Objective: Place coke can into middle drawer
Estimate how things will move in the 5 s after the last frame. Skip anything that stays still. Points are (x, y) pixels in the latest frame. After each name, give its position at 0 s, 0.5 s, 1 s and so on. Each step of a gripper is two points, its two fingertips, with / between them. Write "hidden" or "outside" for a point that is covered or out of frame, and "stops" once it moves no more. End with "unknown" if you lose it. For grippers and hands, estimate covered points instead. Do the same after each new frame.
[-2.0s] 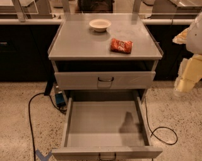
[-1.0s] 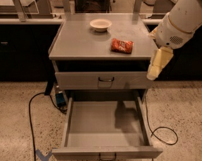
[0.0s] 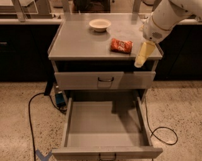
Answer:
red coke can: (121, 46) (121, 46) (121, 46) (121, 46) (121, 46) (121, 46) (121, 46) (121, 47) (121, 48) (121, 52) (120, 56)
gripper: (138, 65)/(139, 30) (125, 56)/(130, 26) (116, 52)/(122, 25) (116, 53)/(122, 26) (117, 56)/(122, 29) (117, 58)/(122, 31) (117, 60)/(122, 33) (117, 59)/(122, 38) (117, 58)/(121, 42) (116, 61)/(120, 45) (115, 64)/(119, 48)

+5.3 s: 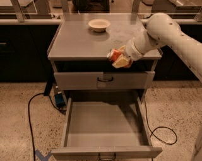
red coke can: (120, 58) (121, 58) (121, 54) (123, 53) (120, 65) (114, 78) (112, 81) (113, 85) (116, 97) (116, 106) (116, 108)
gripper: (114, 66)/(118, 50) (115, 65)/(119, 50) (114, 61)/(119, 46) (117, 61)/(123, 44) (113, 73)/(120, 56) (107, 85)/(114, 68) (106, 88)/(113, 71) (107, 92)/(114, 76) (109, 103)/(116, 89) (110, 113)/(115, 98) (110, 115)/(115, 100)

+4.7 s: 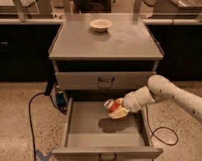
red coke can: (116, 109) (116, 107) (114, 113) (112, 122) (110, 125) (108, 125) (106, 125) (105, 125) (104, 127) (103, 129) (103, 130)
gripper: (110, 116)/(115, 101) (110, 114)/(115, 99) (109, 119)/(114, 105) (107, 128)/(111, 114) (105, 131)/(109, 117) (103, 131)/(107, 118) (101, 130)/(105, 118) (100, 131)/(105, 119) (99, 132)/(104, 121) (98, 135)/(104, 123) (98, 135)/(104, 124)

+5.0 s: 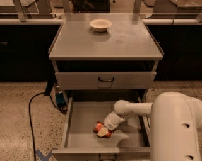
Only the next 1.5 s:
red coke can: (103, 130) (103, 130) (103, 130) (100, 139)
gripper: (98, 135)/(104, 124) (98, 135)/(104, 124) (98, 136)/(104, 124) (98, 140)/(105, 122)

